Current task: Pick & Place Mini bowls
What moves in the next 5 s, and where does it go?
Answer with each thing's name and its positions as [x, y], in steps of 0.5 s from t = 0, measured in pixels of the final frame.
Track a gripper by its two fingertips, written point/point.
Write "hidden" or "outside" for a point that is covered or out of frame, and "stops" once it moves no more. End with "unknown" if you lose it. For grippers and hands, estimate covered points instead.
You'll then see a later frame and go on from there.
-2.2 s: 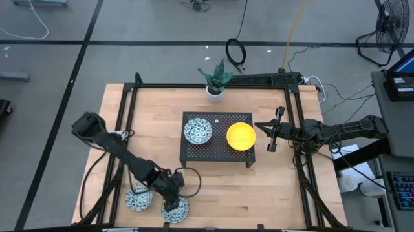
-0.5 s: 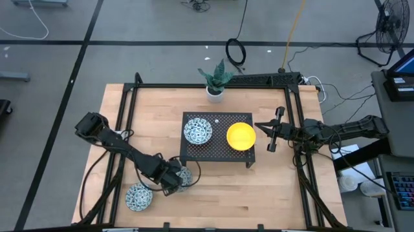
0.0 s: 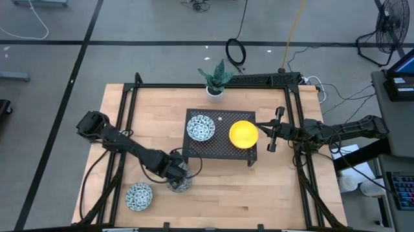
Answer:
blue patterned mini bowl: [179, 179] [180, 181] [181, 183] [183, 183] [185, 180] [189, 161] [195, 131] [199, 105] [202, 94] [201, 97] [200, 104]
robot's left gripper: [169, 166]/[175, 174] [170, 169]/[175, 176] [172, 174]/[173, 175] [172, 177]/[172, 177] [180, 171]/[180, 171] [184, 148]/[184, 148] [187, 111]/[187, 111] [190, 89]/[190, 89] [192, 79]/[192, 79] [192, 84]/[192, 84] [191, 93]/[191, 93]

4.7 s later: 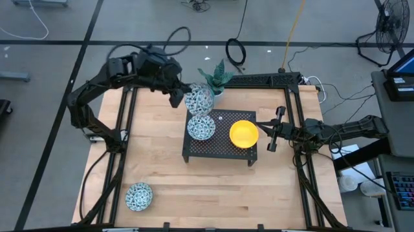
blue patterned mini bowl: [199, 99] [200, 107] [200, 113] [199, 120] [199, 125] stops
robot's left gripper: [191, 88]/[191, 88] [191, 96]/[191, 96] [194, 103]/[194, 103] [193, 106]/[193, 106] [193, 115]/[193, 116] [193, 116]/[193, 116] [193, 113]/[193, 113] [196, 116]/[196, 116] [195, 113]/[196, 115] [194, 111]/[196, 115] [189, 109]/[191, 113]

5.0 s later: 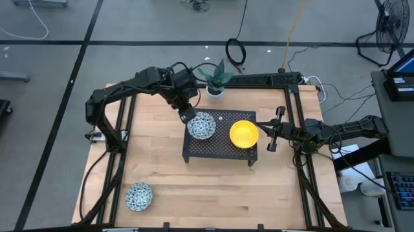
blue patterned mini bowl: [138, 197] [138, 197] [138, 197] [138, 197] [138, 197] [138, 197] [139, 197] [140, 197] [141, 197] hidden [164, 185]
robot's left gripper: [189, 109]/[191, 113] [175, 118]/[177, 121] [171, 144]/[174, 148] [163, 171]/[166, 175] [146, 201]/[151, 203] [135, 200]/[140, 201] [118, 206]/[127, 207] [124, 203]/[131, 204] [145, 194]/[150, 196] [160, 179]/[164, 181] [171, 169]/[177, 173]
robot's right gripper: [255, 123]/[255, 123] [255, 123]/[255, 123] [255, 124]/[255, 124] [254, 129]/[254, 129] [255, 135]/[255, 135] stops

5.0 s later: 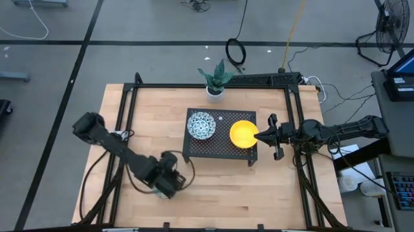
blue patterned mini bowl: [164, 185] [166, 184] [166, 184] [167, 185] [168, 184] [172, 182] stops
robot's left gripper: [170, 169]/[176, 173] [159, 171]/[167, 177] [156, 173]/[163, 178] [157, 174]/[162, 178] [161, 172]/[163, 174] [162, 173]/[163, 173] stops

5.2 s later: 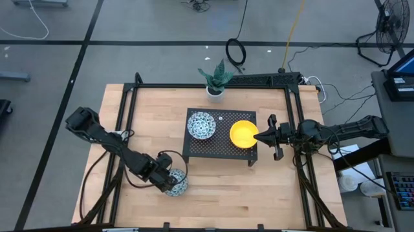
blue patterned mini bowl: [175, 182] [175, 182] [175, 182] [175, 182] [178, 185] [186, 168] [193, 136] [198, 122] [204, 124] stops
robot's left gripper: [165, 173]/[165, 173] [165, 173]/[165, 174] [165, 174]/[165, 174] [165, 174]/[165, 174] [169, 175]/[169, 175] [182, 168]/[182, 168] [188, 123]/[188, 123] [191, 118]/[191, 118] [194, 123]/[194, 123] stops

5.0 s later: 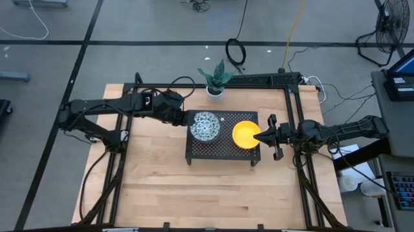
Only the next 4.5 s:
robot's left gripper: [194, 120]/[195, 120] [194, 123]/[195, 123] [193, 123]/[194, 123] [193, 124]/[195, 124] [191, 120]/[196, 121] [179, 105]/[180, 109] [152, 112]/[148, 124] [162, 133]/[157, 145] [164, 135]/[160, 147] [166, 135]/[164, 146]
robot's right gripper: [254, 136]/[254, 136] [254, 136]/[254, 136] [254, 136]/[254, 136] [254, 136]/[254, 136] [254, 136]/[254, 136] [254, 136]/[254, 136] [253, 137]/[253, 137] [258, 134]/[258, 134] [261, 138]/[261, 138] [260, 142]/[260, 142]

